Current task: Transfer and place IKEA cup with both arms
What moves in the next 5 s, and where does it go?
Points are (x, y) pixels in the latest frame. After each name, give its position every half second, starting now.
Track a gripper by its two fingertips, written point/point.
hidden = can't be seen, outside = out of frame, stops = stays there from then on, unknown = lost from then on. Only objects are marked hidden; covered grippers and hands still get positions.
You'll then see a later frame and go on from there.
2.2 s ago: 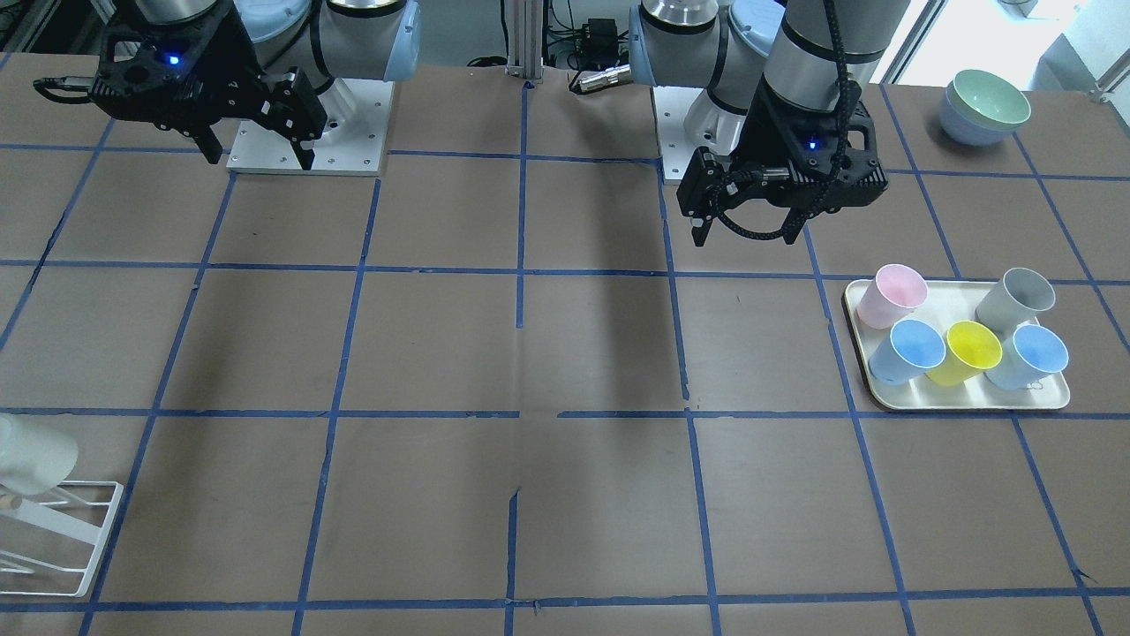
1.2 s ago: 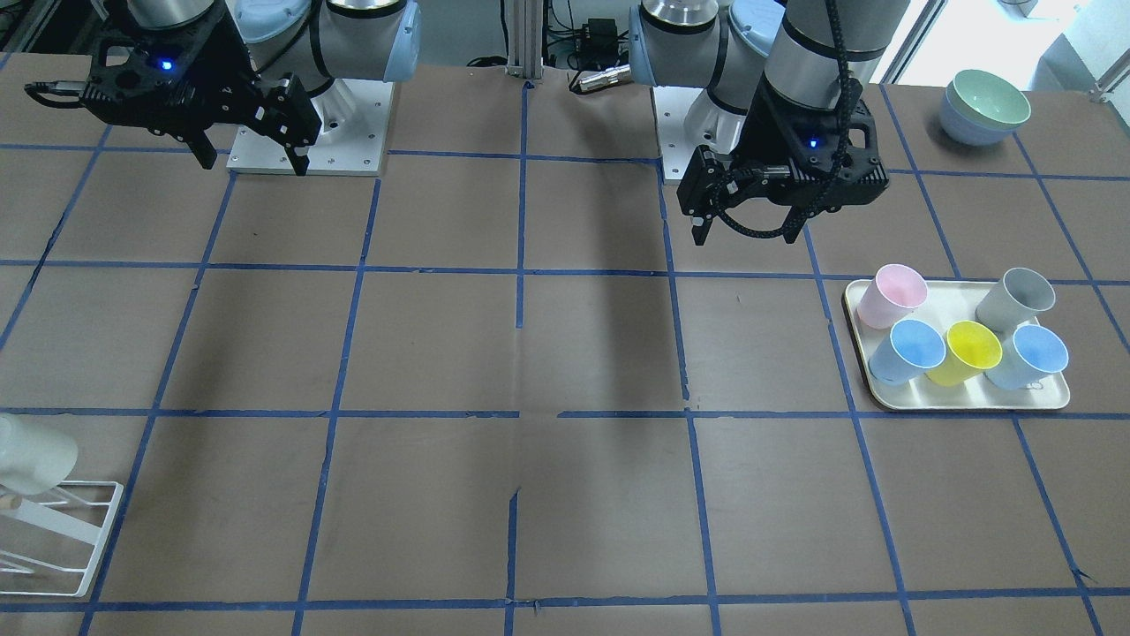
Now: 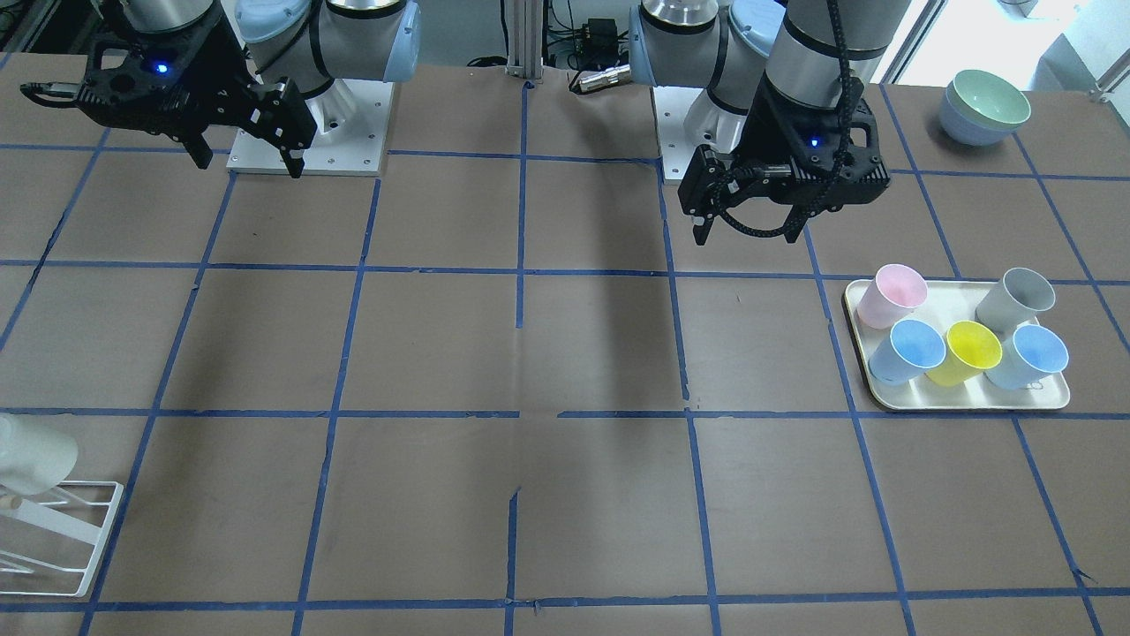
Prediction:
robot's right gripper: (295, 173)/(212, 164) (296, 173)/(213, 165) (245, 215)/(159, 203) (133, 278)/(42, 271) (71, 332)/outside (50, 384)/outside (50, 415)/outside (52, 428)/outside (58, 432)/outside (57, 434)/outside (50, 435)/outside

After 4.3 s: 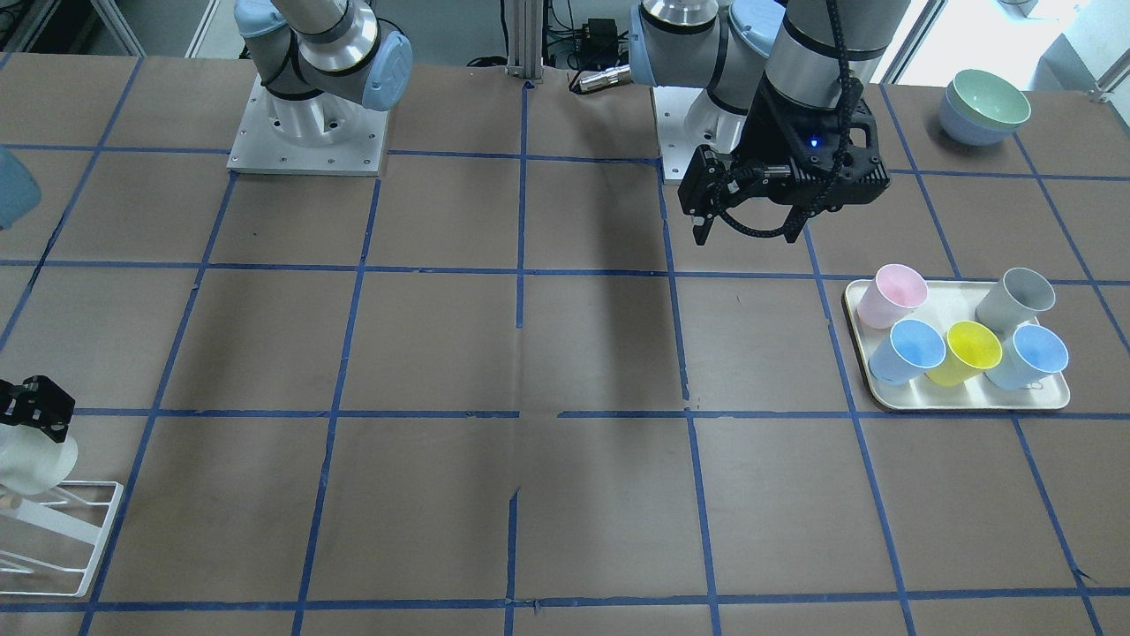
white cup: (30, 454) (26, 456) (23, 458) (16, 453) (8, 441) (14, 423) (50, 395) (121, 361) (245, 319) (368, 276) (458, 243)
robot's left gripper: (783, 238)/(702, 240) (783, 238)/(702, 240) (783, 238)/(702, 240) (785, 238)/(703, 239) (784, 237)/(702, 238) (790, 241)/(716, 238) (796, 246)/(740, 231) (712, 247)/(674, 216) (639, 216)/(617, 161) (621, 196)/(611, 128) (611, 184)/(609, 105)
robot's right gripper: (59, 432)/outside (51, 435)/outside (46, 435)/outside (20, 434)/outside (6, 420)/outside outside outside (165, 346)/(104, 365) (344, 308)/(299, 342) (415, 237)/(401, 282) (439, 210)/(444, 248)

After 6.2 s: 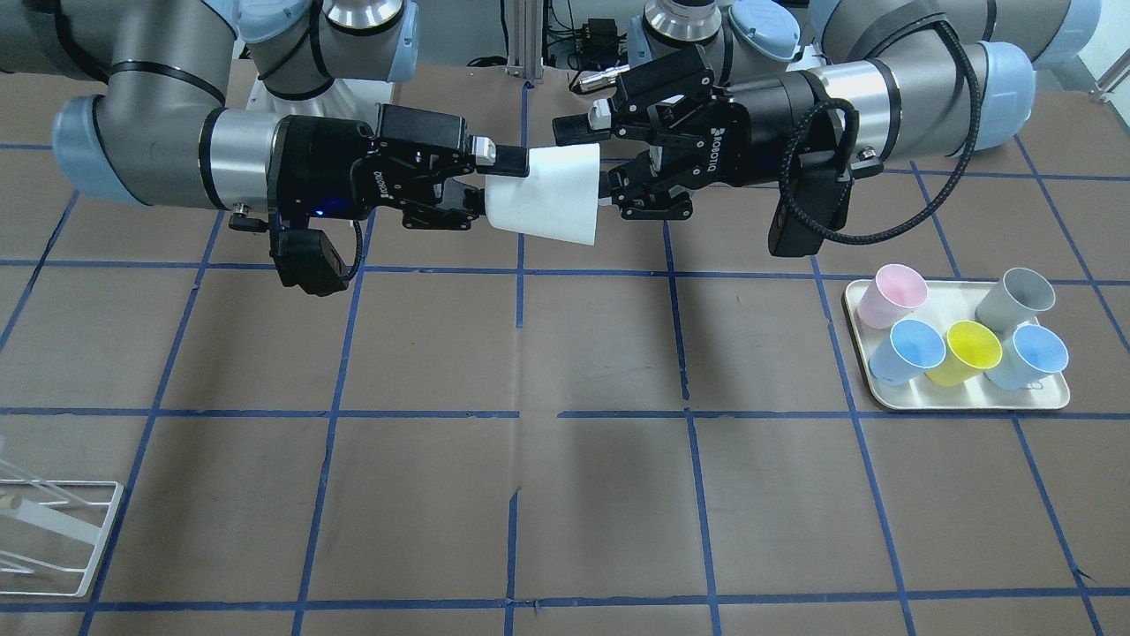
white cup: (544, 193) (543, 193) (543, 194) (561, 219) (681, 257) (805, 291) (948, 261) (991, 256) (1000, 261) (988, 272) (976, 283)
robot's left gripper: (560, 192)/(554, 129) (550, 171)/(549, 156) (551, 166)/(551, 162) (560, 189)/(559, 186) (633, 258)/(631, 256) (773, 282)/(771, 282) (918, 253)/(915, 252) (974, 235)/(971, 234) (975, 242)/(972, 241) (953, 258)/(950, 257) (950, 269)/(948, 268)
robot's right gripper: (526, 166)/(523, 202) (526, 164)/(523, 201) (516, 161)/(514, 208) (455, 193)/(464, 233) (373, 248)/(373, 276) (353, 249)/(315, 263) (326, 239)/(254, 235) (295, 209)/(212, 195) (288, 199)/(205, 183) (293, 200)/(211, 184) (311, 199)/(230, 188)

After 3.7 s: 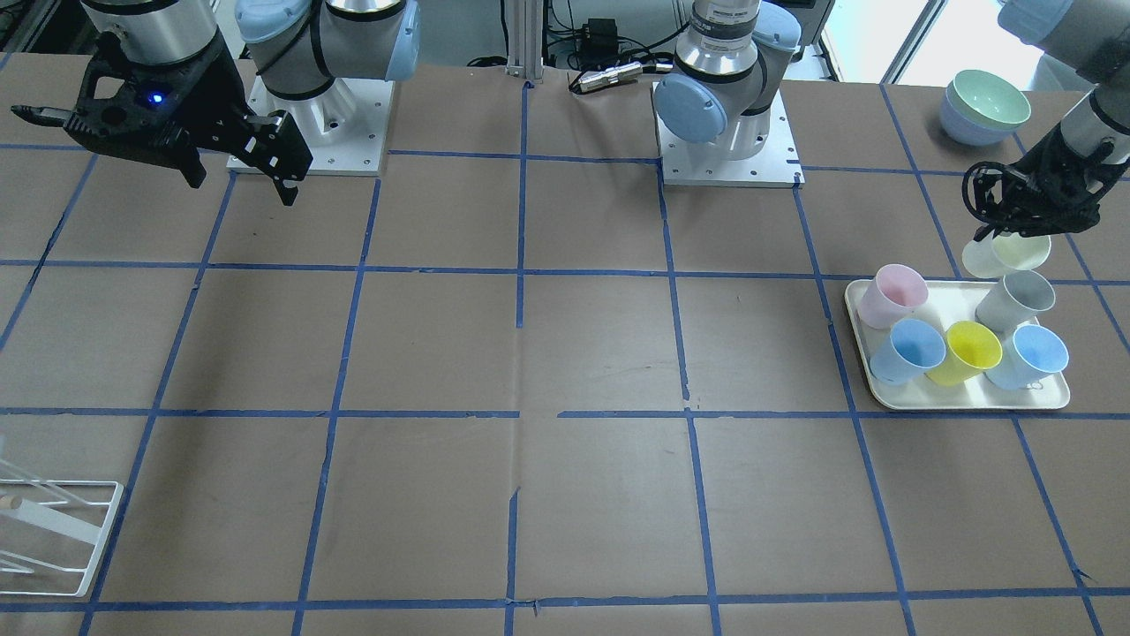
white cup: (1006, 254) (995, 266) (983, 277) (971, 288) (965, 294) (960, 293) stops
robot's left gripper: (980, 239)/(977, 237) (965, 246)/(962, 245) (950, 263)/(948, 262) (950, 273)/(947, 272) (942, 281)/(940, 280) (941, 284)/(938, 282) (973, 290)/(928, 267) (1004, 273)/(943, 246) (963, 261)/(894, 240) (847, 233)/(770, 225) (777, 220)/(697, 217)
robot's right gripper: (288, 200)/(205, 184) (290, 199)/(207, 183) (302, 200)/(221, 186) (311, 198)/(231, 187) (312, 198)/(232, 187) (305, 196)/(224, 183) stops

